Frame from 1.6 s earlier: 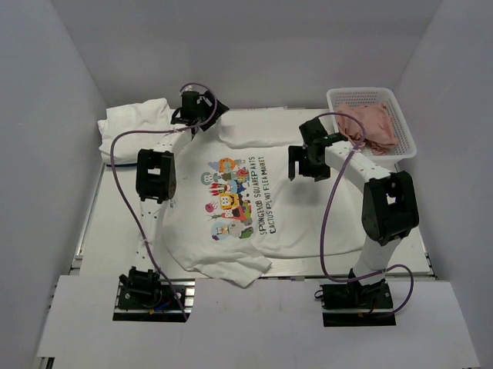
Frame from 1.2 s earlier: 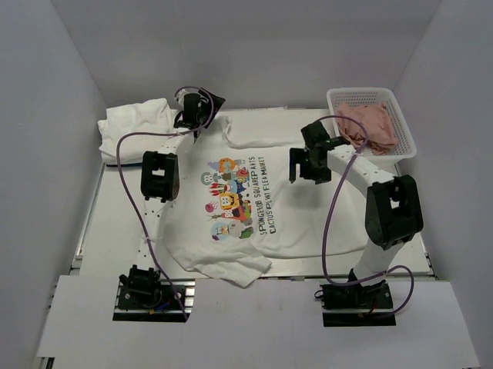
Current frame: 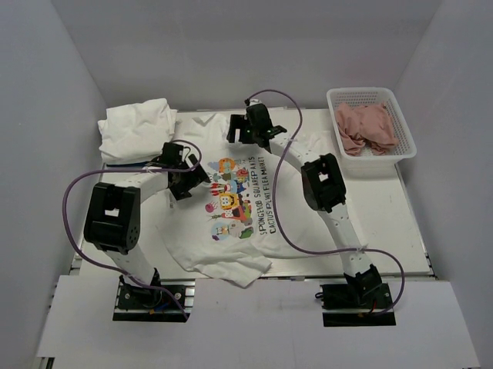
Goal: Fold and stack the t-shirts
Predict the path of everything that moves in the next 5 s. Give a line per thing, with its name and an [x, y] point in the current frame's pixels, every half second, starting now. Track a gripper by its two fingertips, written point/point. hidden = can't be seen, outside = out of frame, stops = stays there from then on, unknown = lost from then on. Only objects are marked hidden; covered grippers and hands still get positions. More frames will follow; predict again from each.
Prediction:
white t-shirt with cartoon print: [258, 196] [257, 196] [257, 196] [254, 190] [250, 177] [248, 172] [248, 172] [248, 172] [247, 175] stops
robot's left gripper: [191, 195]/[209, 182] [187, 196]/[206, 184] [177, 191]/[199, 181] [184, 177]/[205, 171] [191, 144]/[211, 138] [185, 167]/[207, 159] [183, 257]/[204, 242] [195, 257]/[195, 257] [196, 264]/[196, 264] [192, 273]/[192, 273] [192, 273]/[192, 273]
robot's right gripper: [229, 138]/[247, 138] [254, 120]/[272, 123] [282, 146]/[305, 146] [287, 178]/[309, 178] [284, 151]/[304, 151] [280, 146]/[303, 145] [286, 179]/[308, 179] [298, 180]/[321, 184] [319, 218]/[344, 224] [329, 230]/[351, 239] [327, 224]/[344, 232]

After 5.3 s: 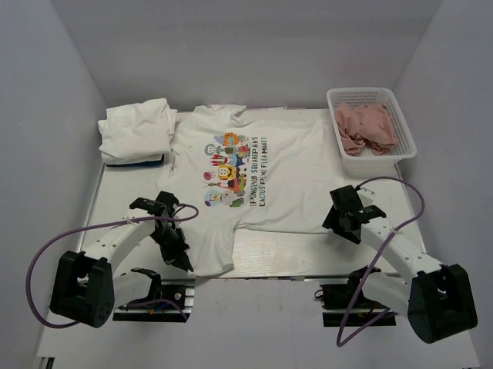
white t-shirt with cartoon print: [246, 178] [246, 178] [246, 182] [246, 174] [251, 162] [253, 158] [253, 158] [253, 158] [252, 159] [251, 164] [253, 202]
robot's left gripper: [192, 271]/[192, 271] [192, 271]/[192, 271] [194, 264]/[194, 264] [211, 200]/[211, 200] [210, 144]/[210, 144] [216, 126]/[216, 126] [219, 125]/[219, 125] [199, 124]/[219, 117] [190, 174]/[211, 166] [183, 189]/[203, 179] [173, 224]/[195, 209]
robot's right gripper: [331, 227]/[349, 236] [335, 229]/[343, 233] [335, 238]/[335, 238] [330, 207]/[330, 207] [335, 182]/[335, 182] [339, 178]/[339, 178] [339, 174]/[339, 174] [326, 163]/[349, 170] [311, 180]/[333, 185] [313, 192]/[335, 198] [314, 216]/[338, 221]

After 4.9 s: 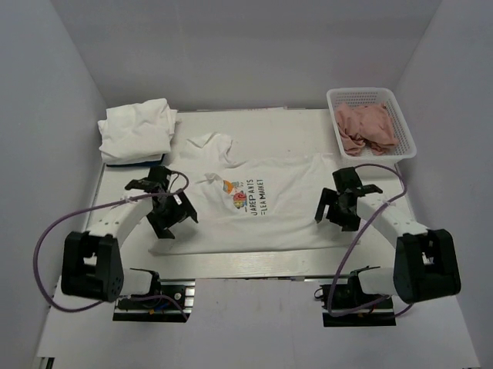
robot's left gripper: [175, 236]/[196, 221] [172, 199]/[193, 183] [171, 219]/[192, 204] [184, 229]/[203, 216] [183, 234]/[202, 220] [176, 235]/[197, 222] [175, 235]/[195, 220] [172, 249]/[191, 232] [173, 159]/[195, 150] [195, 136]/[214, 142] [201, 142]/[214, 148]
robot's right gripper: [318, 221]/[342, 228] [248, 186]/[265, 174] [218, 192]/[224, 187] [220, 188]/[220, 188] [210, 182]/[224, 168] [261, 197]/[284, 190] [304, 221]/[326, 227] [318, 230]/[338, 243] [316, 181]/[339, 186] [314, 167]/[336, 170] [314, 161]/[337, 165]

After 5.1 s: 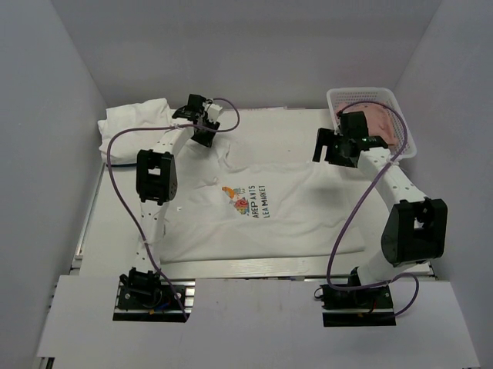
white t-shirt with cartoon print: [256, 208] [255, 205] [255, 204] [255, 204] [255, 205] [255, 207] [257, 216] [259, 224] stops
robot's left gripper: [202, 142]/[211, 146] [206, 141]/[206, 141] [206, 135]/[206, 135] [205, 145]/[205, 145] [201, 150]/[201, 150] [199, 150]/[199, 150] [191, 178]/[191, 178] [190, 206]/[191, 206] [176, 226]/[200, 219] [194, 207]/[215, 201] [199, 226]/[219, 219]
robot's right gripper: [314, 159]/[337, 163] [305, 151]/[328, 154] [303, 158]/[324, 163] [302, 155]/[322, 162] [308, 161]/[316, 164] [315, 167]/[315, 167] [327, 178]/[327, 178] [328, 202]/[328, 202] [326, 213]/[351, 223] [326, 208]/[350, 213] [342, 222]/[356, 224]

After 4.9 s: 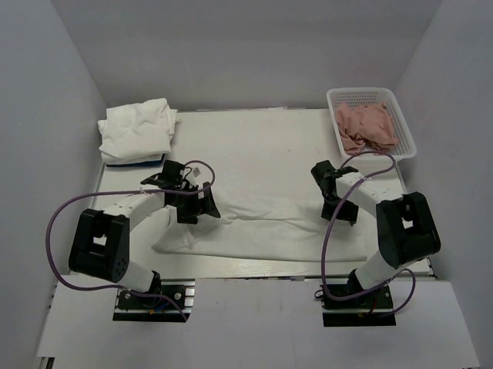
white t-shirt with cartoon print: [260, 228] [260, 228] [260, 228] [260, 228] [260, 228] [260, 228] [260, 228] [260, 228] [260, 219] [260, 207] [261, 190]
robot's left gripper: [200, 222]/[219, 216] [198, 227]/[218, 220] [198, 212]/[218, 206] [212, 215]/[231, 211] [226, 244]/[244, 244] [224, 224]/[245, 225] [213, 249]/[236, 247] [223, 237]/[244, 234] [190, 219]/[214, 211] [194, 229]/[215, 216] [219, 142]/[234, 131]
robot's right gripper: [335, 221]/[352, 224] [351, 225]/[374, 236] [346, 212]/[369, 226] [345, 204]/[368, 217] [352, 202]/[376, 215] [348, 200]/[373, 212] [345, 198]/[370, 209] [342, 200]/[367, 210] [329, 202]/[353, 211] [323, 218]/[345, 225] [298, 228]/[320, 226]

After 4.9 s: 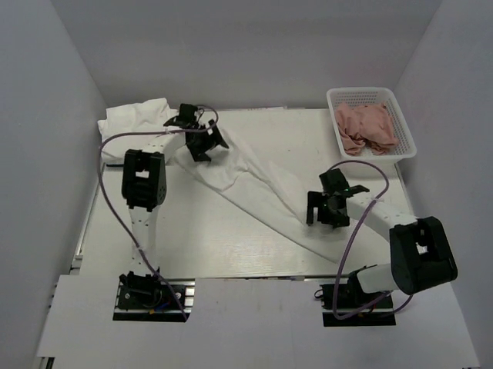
white t-shirt with cartoon print: [263, 192] [253, 181] [249, 177] [249, 177] [249, 177] [249, 177] [249, 177] [251, 181] [252, 183] stops
robot's left gripper: [210, 160]/[227, 149] [241, 119]/[250, 109] [244, 115]/[254, 106] [242, 87]/[255, 79] [214, 178]/[232, 171] [206, 244]/[226, 233] [219, 258]/[224, 256] [221, 259]/[221, 259] stops
robot's right gripper: [309, 224]/[332, 225] [252, 239]/[267, 228] [237, 244]/[247, 232] [253, 232]/[269, 219] [264, 239]/[281, 227] [263, 244]/[275, 233] [271, 247]/[275, 243] [278, 244]/[279, 243] [282, 258]/[299, 249] [271, 249]/[273, 247] [275, 245]/[275, 245]

